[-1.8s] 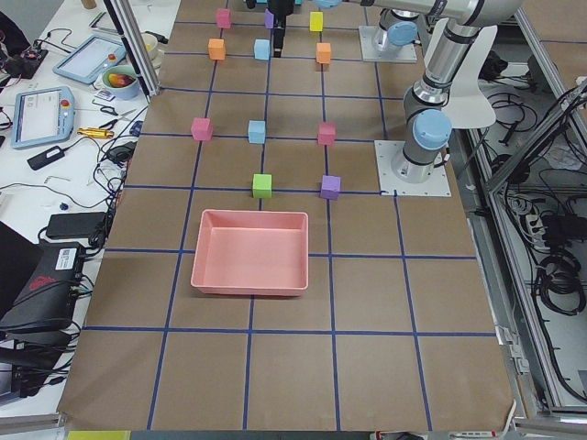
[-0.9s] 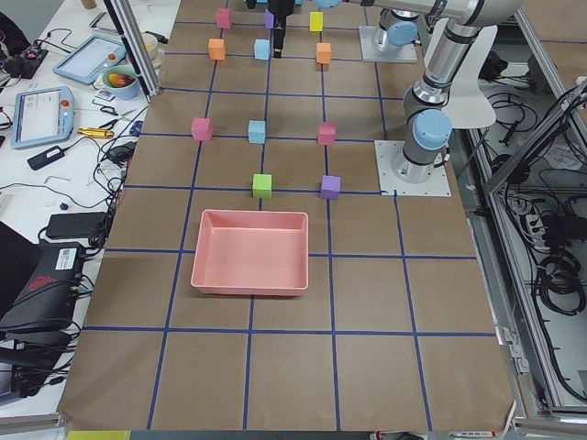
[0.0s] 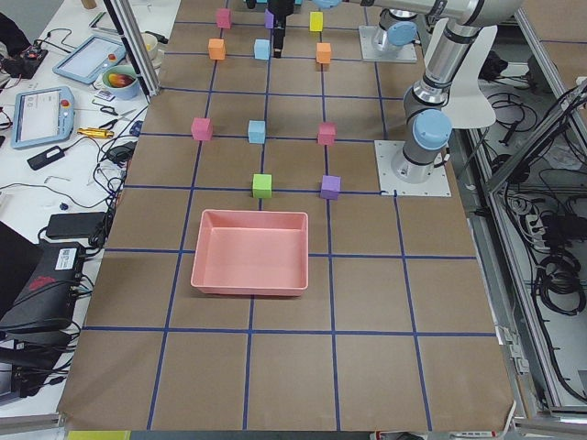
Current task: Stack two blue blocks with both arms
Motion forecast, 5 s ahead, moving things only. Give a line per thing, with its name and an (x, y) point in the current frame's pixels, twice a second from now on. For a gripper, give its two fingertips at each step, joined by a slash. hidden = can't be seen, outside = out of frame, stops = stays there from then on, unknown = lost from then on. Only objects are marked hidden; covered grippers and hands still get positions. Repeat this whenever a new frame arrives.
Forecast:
light blue block: (262, 49) (262, 49) (262, 49) (262, 49) (262, 48) (270, 57) (283, 71) (296, 86) (300, 90) stops
robot's left gripper: (277, 59)/(278, 41) (277, 59)/(278, 41) (277, 59)/(278, 41) (277, 59)/(278, 41) (277, 59)/(278, 41) (277, 59)/(278, 41) (277, 59)/(278, 41) (277, 59)/(278, 41) (268, 64)/(269, 45) (246, 89)/(248, 71) (243, 118)/(245, 100)
robot's right gripper: (283, 5)/outside (260, 30)/(263, 18) (255, 46)/(257, 34) (258, 54)/(260, 41) (259, 54)/(261, 46) (263, 54)/(265, 47) (284, 79)/(286, 71) (296, 93)/(297, 85) stops

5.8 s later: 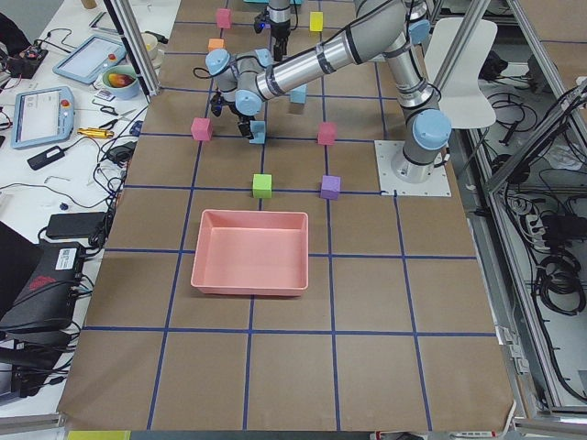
light blue block: (257, 132) (260, 117) (262, 101) (266, 87) (277, 84) (289, 81) (298, 79) stops
robot's left gripper: (252, 139)/(253, 123) (255, 139)/(256, 128) (253, 124)/(254, 115) (265, 91)/(266, 82) (288, 79)/(289, 71) (296, 82)/(297, 74) (296, 85)/(297, 77) (296, 87)/(297, 76) (291, 80)/(292, 66) (284, 49)/(284, 33) (287, 34)/(286, 17)
robot's right gripper: (281, 71)/(285, 58) (283, 35)/(287, 23) (287, 18)/(289, 6) (286, 6)/outside (286, 0)/outside outside outside outside stops

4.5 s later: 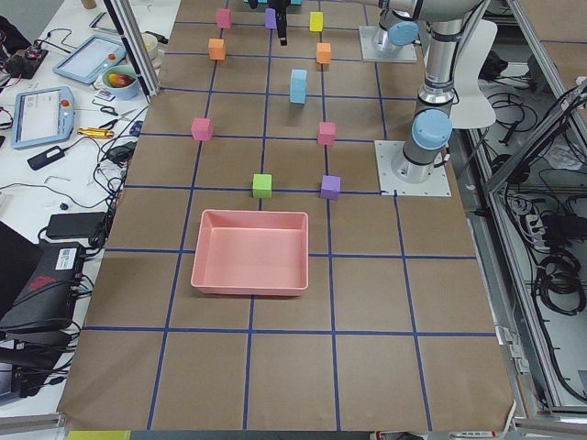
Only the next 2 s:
robot's left gripper: (284, 48)/(284, 31) (286, 34)/(286, 17) (266, 44)/(269, 27) (269, 56)/(271, 36) (272, 59)/(274, 40)

